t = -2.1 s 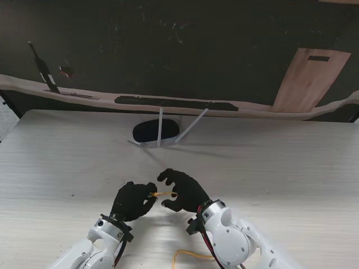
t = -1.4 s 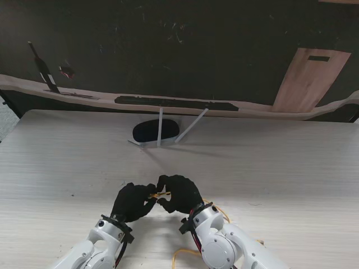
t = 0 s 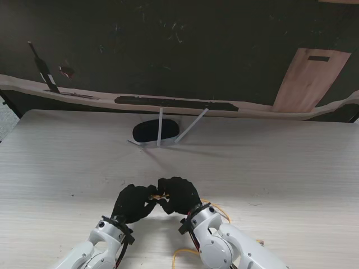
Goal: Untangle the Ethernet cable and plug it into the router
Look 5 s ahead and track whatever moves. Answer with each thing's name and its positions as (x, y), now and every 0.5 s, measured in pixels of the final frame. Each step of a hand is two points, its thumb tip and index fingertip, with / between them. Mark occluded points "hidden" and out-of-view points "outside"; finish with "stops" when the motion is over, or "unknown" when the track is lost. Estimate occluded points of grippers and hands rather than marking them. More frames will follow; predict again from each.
black router with white antennas: (157, 133) (157, 133) (157, 133) (157, 133) (157, 133) (157, 133) (157, 133) (157, 133) (157, 135) (152, 148) (143, 168)
yellow Ethernet cable: (209, 234) (209, 234) (211, 233) (213, 232) (215, 232) stops
left hand: (156, 201)/(156, 193) (157, 201)/(157, 192) (158, 203)/(158, 186) (151, 201)/(152, 186) (144, 201)/(141, 188) (127, 188)/(121, 178) (132, 173)/(122, 153) (138, 160)/(128, 138) (141, 149)/(135, 139) (143, 153)/(133, 145) (143, 183)/(128, 173)
right hand: (158, 201)/(159, 194) (161, 199)/(161, 194) (169, 195)/(169, 189) (174, 190)/(174, 184) (179, 189)/(178, 183) (183, 187)/(183, 181) (183, 189)/(182, 183) stops

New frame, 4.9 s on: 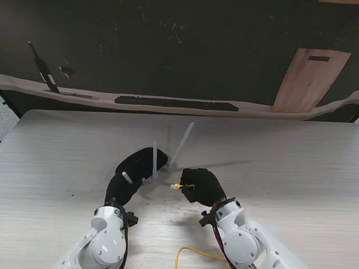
black router with white antennas: (144, 166) (141, 174) (141, 174) (141, 174) (141, 174) (142, 173) (143, 172) (144, 170) (144, 173) (143, 176) (143, 180)
left hand: (144, 179)/(129, 171) (141, 197)/(123, 183) (126, 204)/(115, 184) (117, 188)/(110, 170) (134, 178)/(127, 152) (147, 181)/(138, 151) (149, 183)/(144, 152) (152, 185)/(149, 154) (152, 187)/(151, 157) (151, 190)/(151, 161) (150, 192)/(151, 165)

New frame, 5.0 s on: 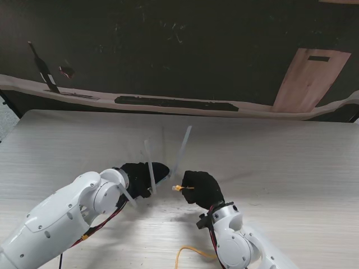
black router with white antennas: (143, 180) (146, 187) (146, 189) (148, 191) stops
left hand: (150, 192)/(151, 165) (153, 199)/(154, 171) (153, 203)/(154, 174) (155, 205)/(156, 175) (157, 205)/(156, 175) (158, 205)/(156, 175) (158, 205)/(156, 175) stops
right hand: (182, 191)/(182, 186) (178, 194)/(180, 189) (173, 199)/(175, 194) (172, 199)/(175, 194) (175, 196)/(178, 191) (175, 195)/(178, 190) (174, 194)/(177, 190) (171, 193)/(175, 188) (171, 192)/(174, 187) stops

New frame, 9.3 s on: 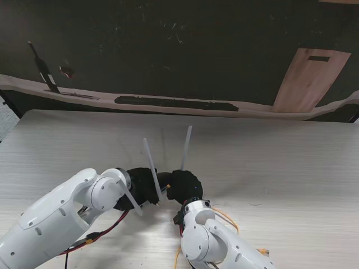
right hand: (167, 190)/(171, 184) (166, 189)/(170, 183) (166, 189)/(169, 182) (165, 188)/(169, 181) (164, 188)/(169, 181) (166, 189)/(171, 182) (167, 188)/(173, 179) (170, 185)/(177, 176) (174, 186)/(181, 176) (176, 189)/(180, 179) (177, 191)/(178, 181)

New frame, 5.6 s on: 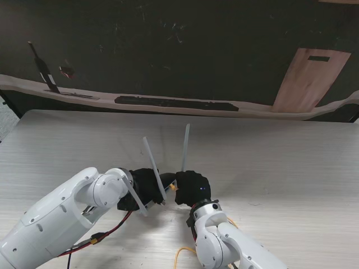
black router with white antennas: (150, 190) (150, 190) (150, 189) (150, 189) (150, 188) (150, 187) (149, 186) (147, 185) (150, 191) (150, 190) (141, 183)
left hand: (163, 203)/(158, 171) (163, 203)/(158, 171) (163, 203)/(157, 171) (163, 203)/(157, 170) (164, 202)/(158, 169) (164, 201)/(157, 168) (163, 199)/(155, 166) (161, 196)/(153, 165) (165, 198)/(154, 166) (167, 196)/(153, 162) (158, 191)/(141, 156)
right hand: (176, 191)/(177, 182) (176, 191)/(176, 183) (174, 190)/(175, 182) (173, 189)/(175, 181) (171, 189)/(173, 181) (170, 189)/(172, 180) (168, 187)/(171, 178) (166, 186)/(169, 177) (170, 190)/(174, 179) (181, 176)/(186, 158) (191, 172)/(198, 154)

